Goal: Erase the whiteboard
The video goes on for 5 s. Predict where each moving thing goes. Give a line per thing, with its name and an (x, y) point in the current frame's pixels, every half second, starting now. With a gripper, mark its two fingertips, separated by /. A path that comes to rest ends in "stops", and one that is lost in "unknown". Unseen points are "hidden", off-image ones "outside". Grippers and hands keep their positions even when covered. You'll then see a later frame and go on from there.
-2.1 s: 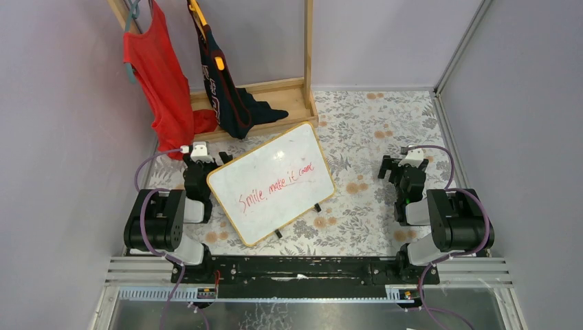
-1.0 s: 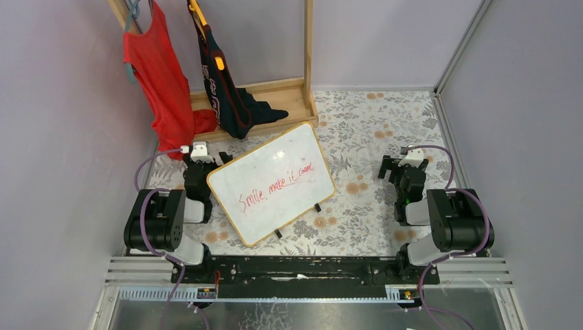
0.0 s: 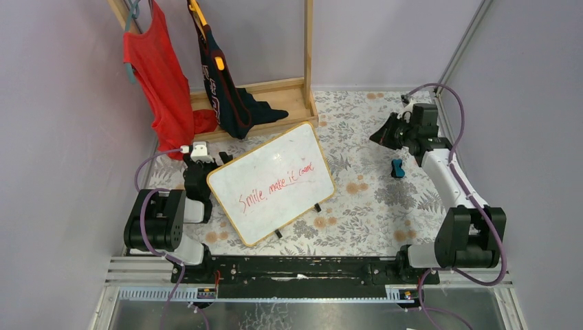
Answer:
blue eraser: (397, 169) (397, 169) (397, 169) (397, 169) (397, 169) (395, 168) (392, 168) (392, 176) (387, 177) (380, 177) (374, 176)
robot's left gripper: (206, 157)/(230, 156) (206, 157)/(230, 156) (206, 157)/(230, 156) (206, 157)/(230, 156) (206, 157)/(230, 156) (206, 157)/(230, 156) (206, 155)/(230, 153) (182, 137)/(206, 130) (179, 111)/(205, 113) (183, 123)/(196, 133) (201, 153)/(211, 164)
robot's right gripper: (370, 137)/(370, 137) (387, 142)/(392, 143) (386, 166)/(408, 170) (391, 163)/(408, 168) (392, 165)/(402, 168) (392, 171)/(399, 174) (392, 158)/(399, 161) (389, 168)/(396, 170) (384, 167)/(391, 169) (375, 167)/(381, 169) (370, 167)/(376, 168)

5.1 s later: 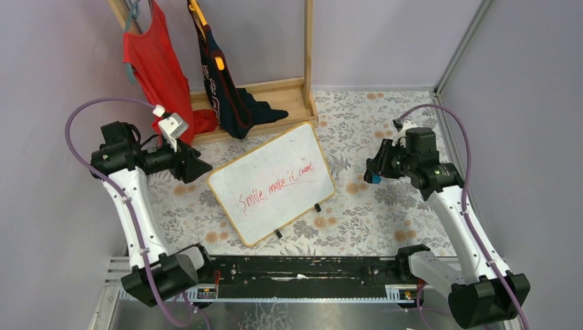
blue eraser: (373, 176) (364, 177) (359, 174) (353, 172) (339, 171) (327, 172) (325, 174) (323, 170) (311, 161) (299, 163) (309, 158)
robot's left gripper: (203, 155)/(212, 166) (209, 163)/(216, 172) (209, 163)/(215, 171) (213, 170)/(219, 177) (216, 176)/(218, 179) stops
robot's right gripper: (367, 166)/(374, 168) (357, 166)/(364, 167) (354, 164)/(361, 164) (348, 164)/(355, 164) (336, 161)/(342, 160) (319, 171)/(326, 169) (320, 168)/(327, 166) (319, 168)/(326, 166) (309, 162)/(315, 159) (296, 167)/(302, 163) (311, 155)/(317, 153)

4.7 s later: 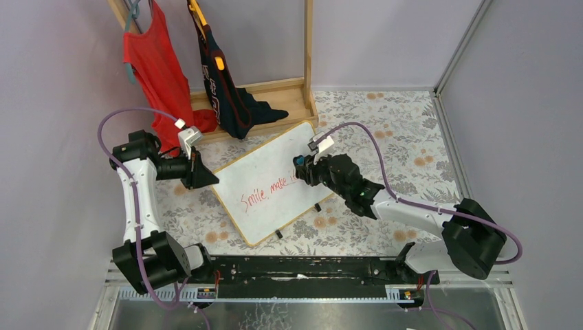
blue eraser: (299, 164) (314, 155) (297, 163) (301, 163) (300, 165) (298, 169) (311, 164) (308, 165) (298, 170) (309, 164) (310, 162)
robot's right gripper: (297, 166)/(303, 163) (314, 154)/(320, 152) (297, 165)/(302, 162) (296, 166)/(302, 164) (314, 160)/(320, 158) (295, 172)/(300, 169) (310, 163)/(316, 161) (310, 165)/(316, 162) (290, 174)/(296, 171) (312, 163)/(318, 161) (312, 164)/(318, 162)

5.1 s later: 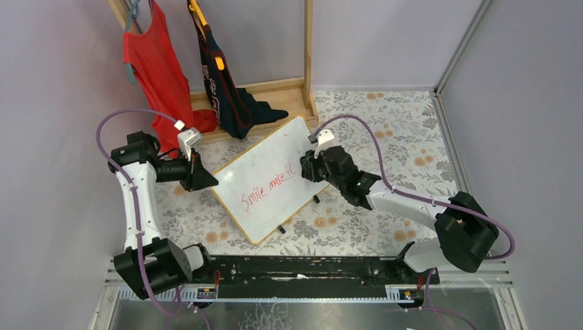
blue eraser: (306, 163) (274, 170) (296, 164) (293, 166) (289, 172) (300, 164) (293, 162) (281, 165) (290, 164) (290, 168) (272, 179)
robot's right gripper: (302, 166)/(308, 163) (272, 173)/(278, 170) (293, 166)/(300, 163) (293, 166)/(299, 164) (287, 176)/(292, 173) (298, 165)/(304, 163) (289, 165)/(294, 162) (279, 167)/(285, 164) (296, 164)/(301, 161) (280, 175)/(286, 172) (271, 181)/(276, 178)

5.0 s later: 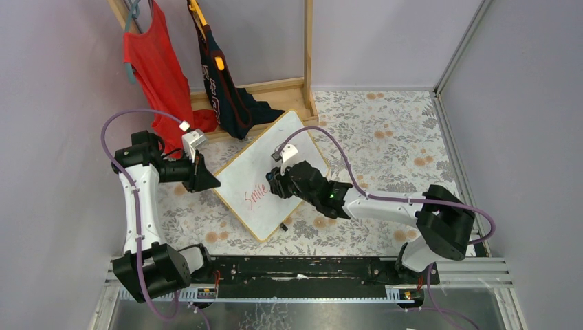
blue eraser: (271, 179) (295, 163) (283, 175) (278, 182) (299, 170) (286, 176) (260, 187) (275, 177) (278, 176) (258, 188) (271, 184)
robot's right gripper: (271, 181)/(276, 178) (293, 164)/(299, 162) (280, 178)/(286, 175) (270, 189)/(275, 185) (300, 171)/(306, 169) (278, 182)/(284, 178) (257, 193)/(262, 189) (275, 179)/(281, 176) (276, 179)/(281, 176) (250, 196)/(255, 191) (264, 190)/(269, 186)

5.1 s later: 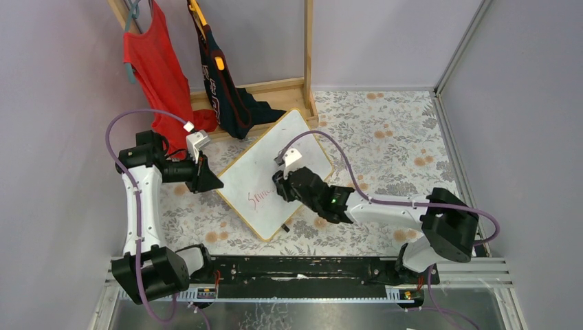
blue eraser: (278, 181) (271, 187) (259, 199) (276, 193) (266, 197) (259, 203) (271, 198) (250, 204) (251, 199) (258, 195) (261, 193)
robot's right gripper: (277, 183)/(282, 180) (266, 193)/(272, 189) (249, 205)/(255, 200) (288, 190)/(294, 187) (259, 202)/(265, 197) (241, 217)/(246, 212) (272, 197)/(278, 194) (249, 206)/(254, 201) (244, 207)/(249, 202) (267, 183)/(272, 179) (255, 208)/(260, 204)

